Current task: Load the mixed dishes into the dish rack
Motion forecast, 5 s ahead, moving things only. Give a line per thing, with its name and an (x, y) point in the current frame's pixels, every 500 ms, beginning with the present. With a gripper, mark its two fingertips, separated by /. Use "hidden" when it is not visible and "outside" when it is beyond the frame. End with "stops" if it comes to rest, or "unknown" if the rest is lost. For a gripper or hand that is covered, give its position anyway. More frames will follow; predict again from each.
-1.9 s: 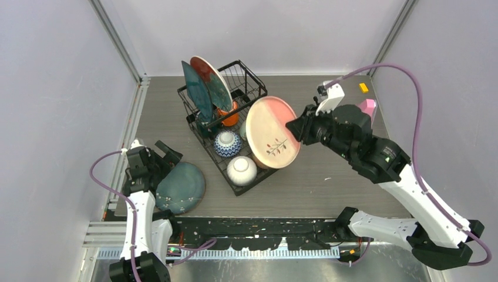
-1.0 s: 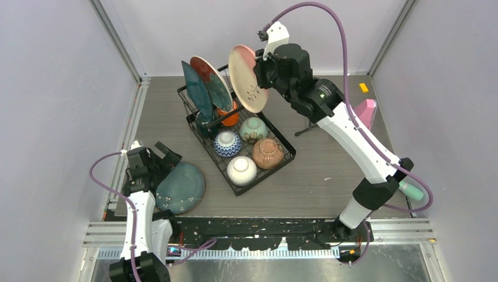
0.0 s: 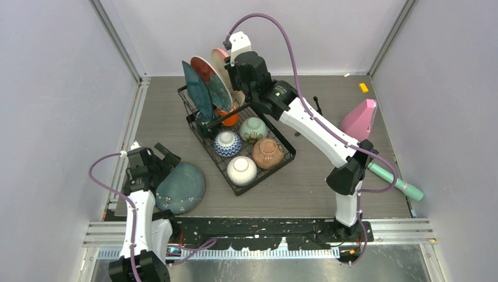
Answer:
dark teal plate with white flowers: (180, 188) (180, 188) (180, 188) (179, 188) (178, 188) (176, 188) (176, 188) (179, 187) (183, 187) (209, 190) (234, 185)
robot's left gripper: (164, 174)/(178, 158) (164, 175)/(178, 158) (159, 174)/(175, 158) (154, 180)/(169, 163) (147, 184)/(160, 164) (146, 188)/(156, 167) (146, 188)/(157, 168) (149, 183)/(160, 164) (150, 182)/(161, 162) (143, 175)/(156, 155) (149, 176)/(160, 156)
robot's right gripper: (231, 73)/(236, 71) (225, 78)/(237, 73) (233, 73)/(248, 68) (219, 138)/(232, 130) (201, 202)/(211, 192) (194, 198)/(207, 191) (196, 187)/(209, 185) (193, 181)/(199, 182) (196, 176)/(197, 176) (221, 176)/(222, 175) (249, 165)/(249, 165)

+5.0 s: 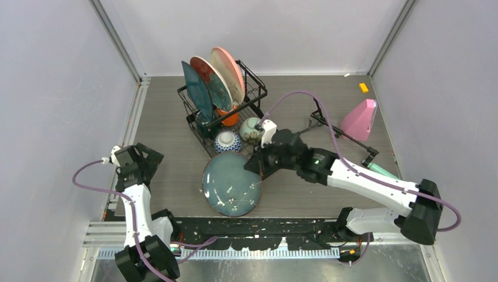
dark teal plate with white flowers: (232, 185) (257, 188) (271, 139) (284, 90) (271, 69) (256, 67) (243, 68) stops
robot's left gripper: (148, 176)/(159, 156) (162, 176)/(170, 156) (168, 171)/(175, 153) (170, 170)/(178, 152) (172, 170)/(180, 153) (172, 172)/(182, 154) (172, 171)/(182, 154) (169, 169)/(180, 153) (168, 167)/(180, 152) (170, 167)/(181, 152) (168, 161)/(180, 145)
robot's right gripper: (246, 166)/(246, 166) (268, 164)/(268, 164) (292, 136)/(293, 135) (314, 75)/(316, 75) (283, 56)/(285, 55) (265, 53)/(266, 52) (250, 57)/(252, 57) (240, 65)/(248, 62) (244, 67)/(255, 63) (250, 62)/(262, 59) (293, 79)/(308, 79)

